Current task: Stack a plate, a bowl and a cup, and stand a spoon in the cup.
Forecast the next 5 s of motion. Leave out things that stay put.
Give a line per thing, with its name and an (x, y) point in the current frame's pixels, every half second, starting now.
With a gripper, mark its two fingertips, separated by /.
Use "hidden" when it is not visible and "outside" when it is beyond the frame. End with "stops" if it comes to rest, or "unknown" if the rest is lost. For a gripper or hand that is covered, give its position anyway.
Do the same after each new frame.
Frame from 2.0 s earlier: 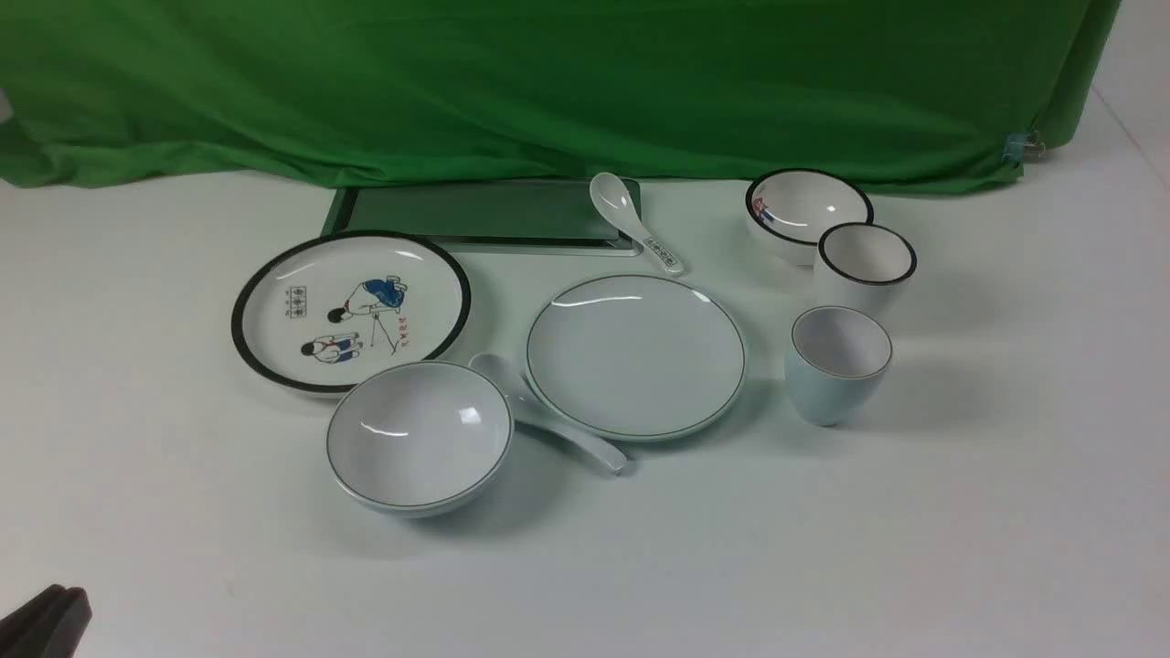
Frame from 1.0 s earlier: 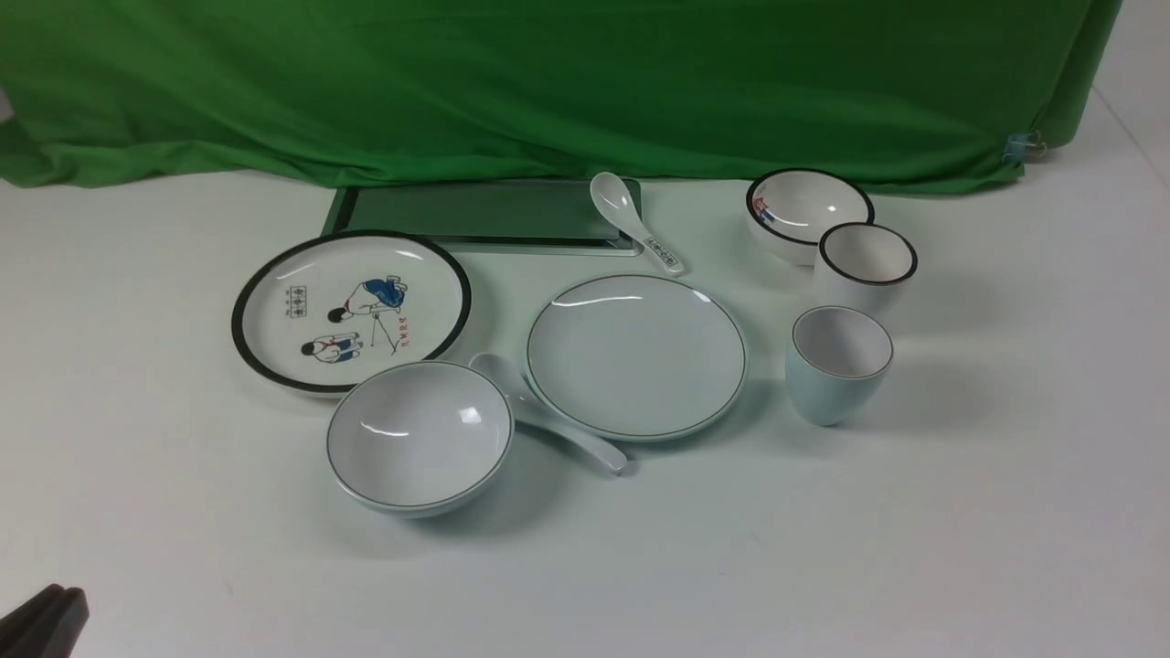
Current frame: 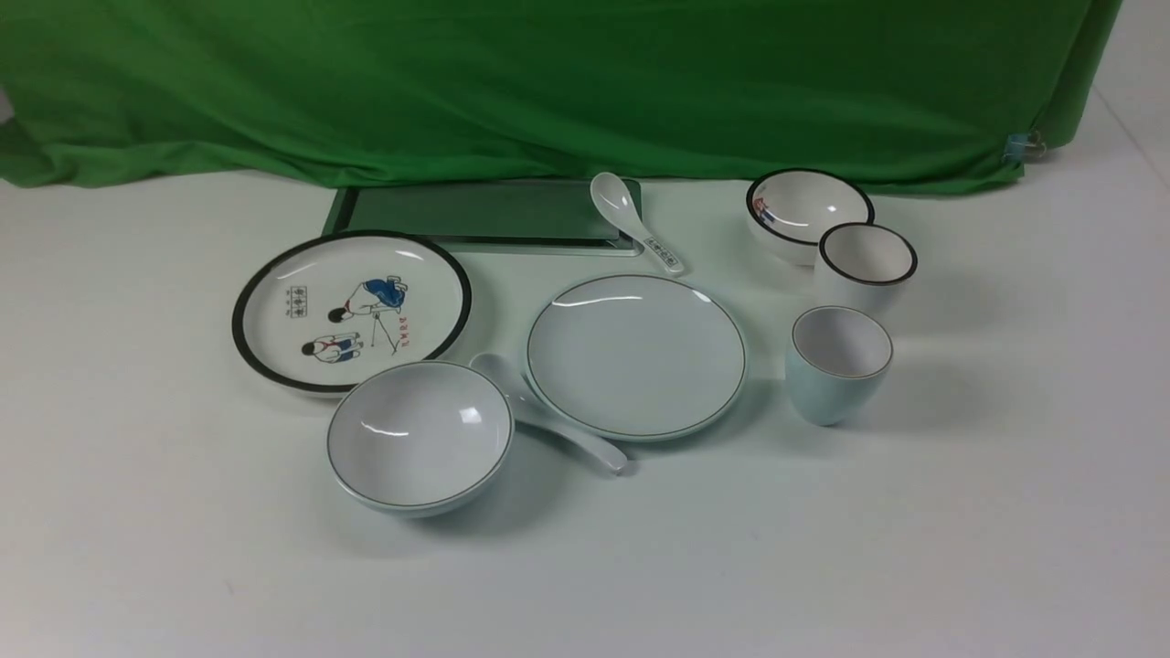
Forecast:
pale blue bowl: (420, 440) (420, 440) (417, 440) (433, 451) (534, 344) (606, 320) (626, 334) stops
pale blue cup: (837, 366) (837, 366) (837, 366) (837, 366) (837, 366) (837, 366) (837, 366) (837, 366) (697, 265) (642, 313) (636, 313)
robot's left gripper: outside (189, 332)/(189, 332) (302, 457)/(365, 456) (361, 433)/(364, 434) (417, 288)/(419, 288) (552, 291)/(555, 292) (546, 276)/(596, 291) (412, 111)/(436, 117) (216, 392)/(217, 392) (209, 419)/(209, 419) (210, 415)/(210, 415)
robot's right gripper: outside outside (996, 502)/(1003, 499) (993, 507)/(1001, 502) (988, 501)/(997, 495) (938, 451)/(987, 431) (856, 326)/(911, 315) (859, 352)/(887, 342) (731, 237)/(740, 233) (669, 278)/(677, 274) (661, 284)/(707, 261)

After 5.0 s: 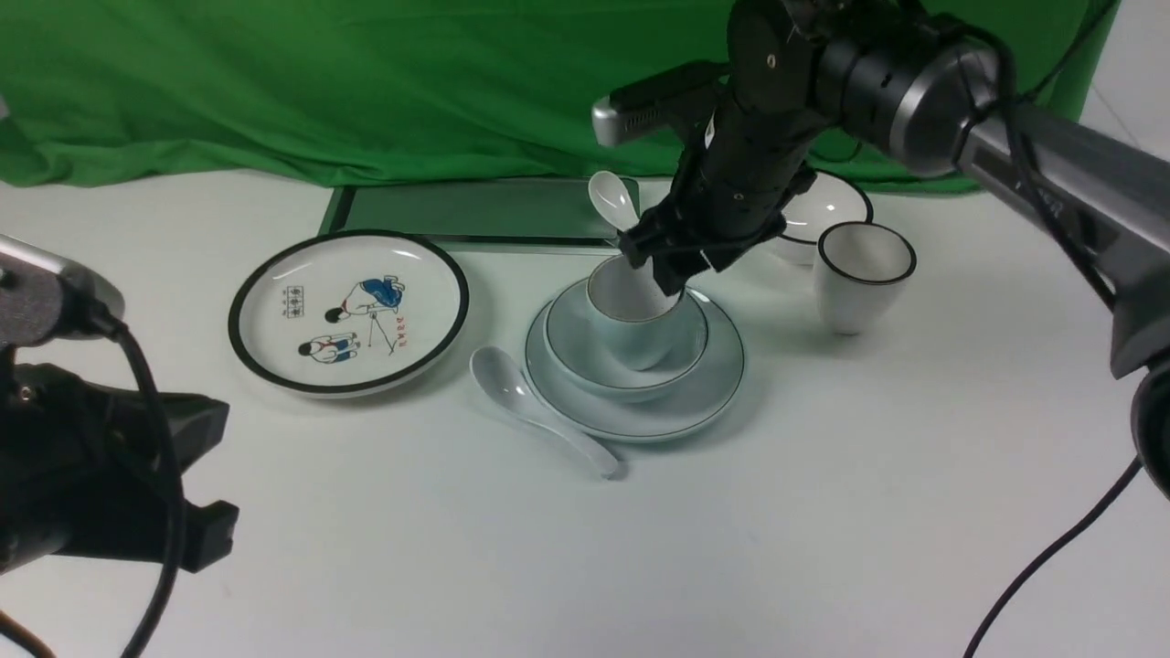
pale blue spoon: (539, 411) (536, 415) (537, 412) (514, 403) (488, 418) (484, 420) (484, 420) (483, 419) (477, 419) (462, 417) (439, 415)
robot's left gripper: (210, 415)/(210, 415) (210, 415)/(211, 415) (212, 416)/(212, 416) (216, 414)/(216, 414) (219, 412)/(219, 412) (213, 410)/(213, 411) (65, 354)/(65, 354) (60, 364)/(61, 364) (71, 370)/(71, 370) stops
robot's right gripper: (661, 284)/(707, 261) (595, 436)/(597, 434) (616, 471)/(617, 469) (595, 459)/(596, 458) (495, 484)/(496, 483) (500, 481)/(493, 428) (475, 446)/(455, 393) (488, 451)/(466, 405) (469, 438)/(445, 394) (417, 440)/(410, 426) (390, 441)/(390, 440)

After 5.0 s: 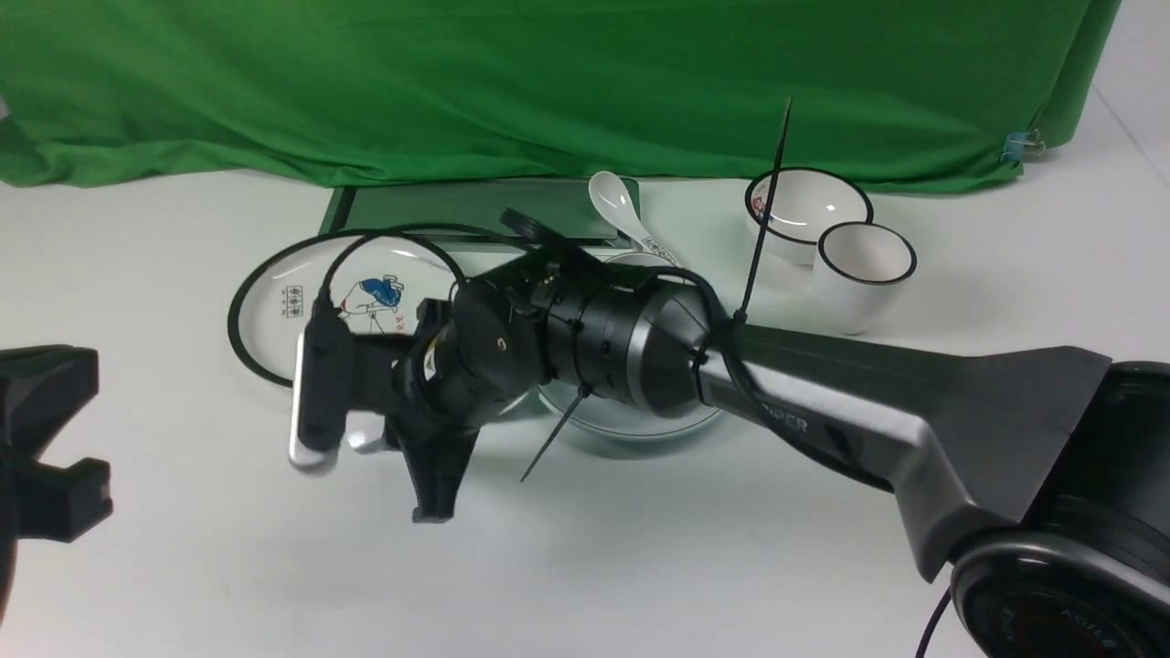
pale blue spoon: (439, 415) (443, 415) (437, 413) (415, 434) (445, 262) (550, 219) (582, 235) (592, 255) (601, 274) stops
robot's left gripper: (78, 367)/(78, 367) (88, 361)/(88, 361) (89, 356)/(90, 356) (90, 354)/(90, 354) (88, 357)/(88, 357) (91, 351)/(91, 351) (96, 363)/(96, 363) (15, 348)/(16, 348) (56, 378)/(56, 378) stops
robot's right gripper: (390, 441)/(390, 440) (434, 424)/(445, 373) (406, 440)/(422, 386) (394, 434)/(401, 423) (366, 333)/(375, 322) (543, 216)/(554, 212) (572, 219)/(585, 214) (666, 211)/(679, 201) (980, 344)/(983, 343) (967, 560)/(969, 558) (1069, 572)/(1071, 571)

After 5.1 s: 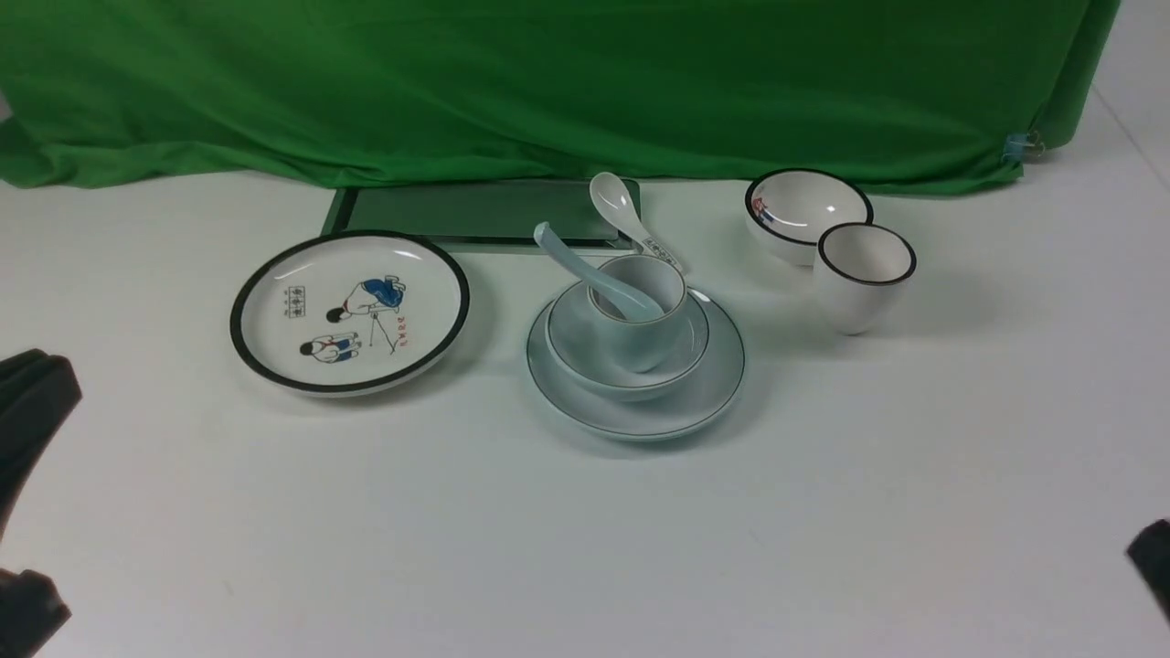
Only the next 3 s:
robot's left gripper: (55, 374)/(55, 374) (55, 374)/(55, 374) (55, 374)/(55, 374) (52, 524)/(52, 524) (32, 602)/(32, 602) stops
robot's right gripper: (1152, 541)/(1154, 540) outside outside outside outside stops

